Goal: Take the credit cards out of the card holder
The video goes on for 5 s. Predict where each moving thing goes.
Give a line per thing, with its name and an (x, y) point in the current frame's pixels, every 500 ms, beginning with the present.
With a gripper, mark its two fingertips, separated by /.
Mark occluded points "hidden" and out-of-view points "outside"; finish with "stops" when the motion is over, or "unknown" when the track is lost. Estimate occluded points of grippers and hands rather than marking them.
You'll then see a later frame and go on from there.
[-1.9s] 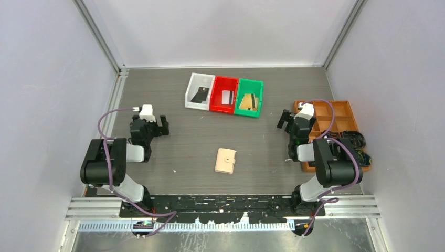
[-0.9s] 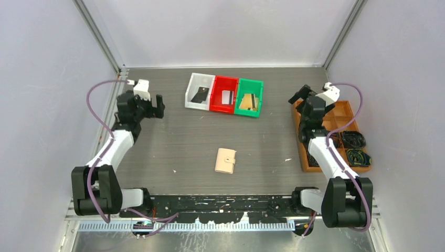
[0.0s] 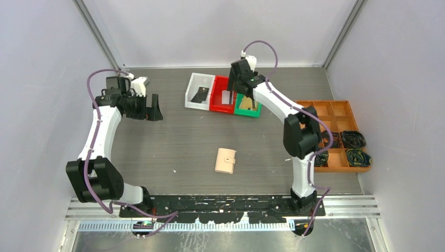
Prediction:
beige card holder: (225, 161) (225, 161) (225, 161) (225, 161) (225, 161) (225, 161) (225, 161) (224, 160) (218, 156) (213, 157) (211, 158)
white bin: (200, 91) (200, 92) (202, 96) (205, 103) (206, 106) stops
red bin: (224, 95) (224, 95) (226, 99) (230, 106) (232, 108) stops
green bin: (249, 97) (249, 98) (252, 102) (256, 108) (258, 110) stops
robot's left gripper: (144, 115)/(162, 117) (146, 121)/(163, 124) (147, 122)/(164, 126) (148, 124)/(164, 129) (149, 126)/(165, 131) (145, 135)/(162, 140) (148, 132)/(165, 136) (154, 130)/(170, 132) (158, 135)/(174, 134) (166, 136)/(179, 129) (167, 128)/(176, 125)
robot's right gripper: (233, 87)/(247, 90) (234, 92)/(244, 93) (236, 94)/(241, 94) (242, 104)/(247, 104) (237, 108)/(252, 108) (216, 142)/(237, 140) (215, 165)/(234, 160) (215, 167)/(235, 162) (213, 163)/(227, 160) (203, 151)/(216, 147) (200, 147)/(219, 140)

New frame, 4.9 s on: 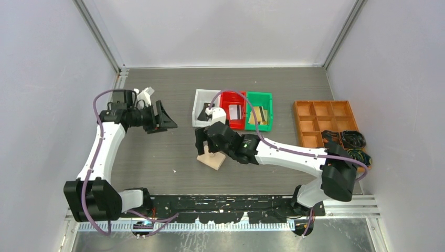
beige card holder: (211, 158) (211, 158) (208, 158) (202, 153) (194, 135) (184, 113) (182, 114) (183, 123) (185, 129) stops
robot's left gripper: (168, 129)/(177, 125) (166, 131)/(174, 130) (165, 130)/(175, 131) (167, 131)/(181, 132) (171, 131)/(183, 126) (176, 121)/(182, 117) (177, 118)/(178, 117) (177, 128)/(178, 129) (178, 134)/(179, 135) (177, 134)/(179, 138) (179, 133)/(180, 134)
robot's right gripper: (198, 144)/(217, 138) (212, 152)/(227, 146) (213, 159)/(221, 156) (210, 157)/(211, 157) (203, 135)/(203, 135) (193, 116)/(193, 116) (188, 115)/(190, 116) (190, 109)/(200, 110) (186, 122)/(191, 121) (183, 127)/(184, 127) (184, 132)/(185, 131)

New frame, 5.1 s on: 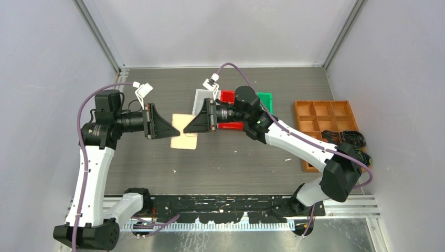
beige card holder: (184, 132) (184, 137) (174, 134) hidden hidden hidden (176, 133) (178, 133) (182, 134) stops
robot's left gripper: (179, 131)/(180, 132) (179, 128)/(180, 128) (168, 126)/(169, 125) (167, 128)/(168, 127) (167, 129)/(168, 128) (166, 129)/(168, 128) (167, 127)/(169, 126) (171, 127)/(173, 127) (175, 126)/(176, 126) stops
robot's right gripper: (184, 132)/(185, 131) (183, 137)/(184, 136) (184, 132)/(197, 125) (175, 136)/(184, 130) (174, 133)/(182, 128) (176, 132)/(177, 132) (184, 128)/(184, 128) (198, 128)/(216, 122) (196, 137)/(208, 131) (190, 132)/(197, 129) (196, 133)/(199, 132)

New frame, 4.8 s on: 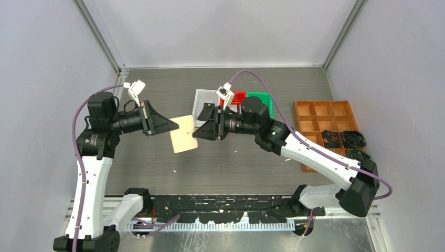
beige card holder: (184, 134) (184, 136) (213, 141) (194, 163) (201, 151) (188, 163) (183, 169) (181, 169) (182, 160) (183, 150) (180, 146)
robot's left gripper: (177, 126)/(178, 126) (177, 128)/(178, 128) (175, 134)/(179, 136) (171, 146)/(176, 155) (170, 144)/(176, 154) (174, 145)/(181, 165) (175, 142)/(181, 163) (179, 152)/(180, 165) (179, 157)/(179, 157) (179, 148)/(179, 148) (178, 141)/(179, 149)
robot's right gripper: (194, 133)/(197, 132) (200, 133)/(201, 133) (205, 142)/(205, 142) (197, 152)/(198, 151) (193, 151)/(194, 150) (178, 158)/(179, 158) (171, 163)/(171, 163) (168, 165)/(168, 164) (180, 150)/(185, 135) (192, 153)/(195, 139) (187, 145)/(187, 145)

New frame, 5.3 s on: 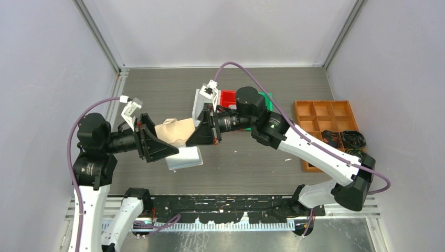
beige card holder: (179, 143) (178, 136) (178, 129) (177, 123) (177, 122) (177, 123) (178, 128) (180, 129) (176, 133) (175, 137) (173, 135)
robot's left gripper: (178, 140)/(179, 148) (177, 136)/(177, 136) (179, 126)/(179, 126) (178, 124)/(178, 123) (178, 124)/(178, 124) (178, 123)/(178, 123) (171, 123)/(176, 131) (163, 133)/(172, 154) (163, 133)/(172, 153) (164, 138)/(173, 156) (162, 132)/(170, 141)
robot's right gripper: (186, 143)/(186, 143) (185, 147)/(188, 141) (196, 149)/(198, 144) (196, 143)/(198, 139) (191, 137)/(195, 133) (188, 133)/(190, 130) (189, 129)/(190, 128) (189, 127)/(190, 127) (184, 131)/(185, 131) (182, 136)/(184, 136) (182, 135)/(184, 135)

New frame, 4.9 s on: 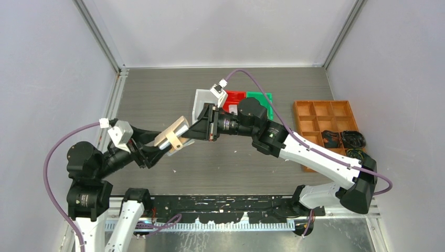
beige card holder: (173, 136) (170, 127) (174, 123) (176, 123) (178, 125) (180, 129) (187, 135) (183, 140) (181, 147) (183, 154) (184, 162)
robot's left gripper: (163, 133)/(171, 144) (163, 130)/(164, 131) (168, 127)/(169, 128) (171, 128)/(171, 128) (172, 130)/(173, 130) (174, 133)/(176, 136) (165, 130)/(171, 144) (163, 137)/(174, 154) (165, 145)/(173, 158) (157, 132)/(168, 142) (169, 142)/(175, 156)
robot's right gripper: (182, 135)/(184, 135) (181, 136)/(185, 135) (186, 141)/(190, 139) (191, 143)/(195, 140) (191, 135)/(196, 133) (183, 133)/(185, 132) (191, 135)/(193, 135) (188, 141)/(191, 141) (185, 143)/(188, 142) (184, 160)/(187, 158) (188, 166)/(190, 164)

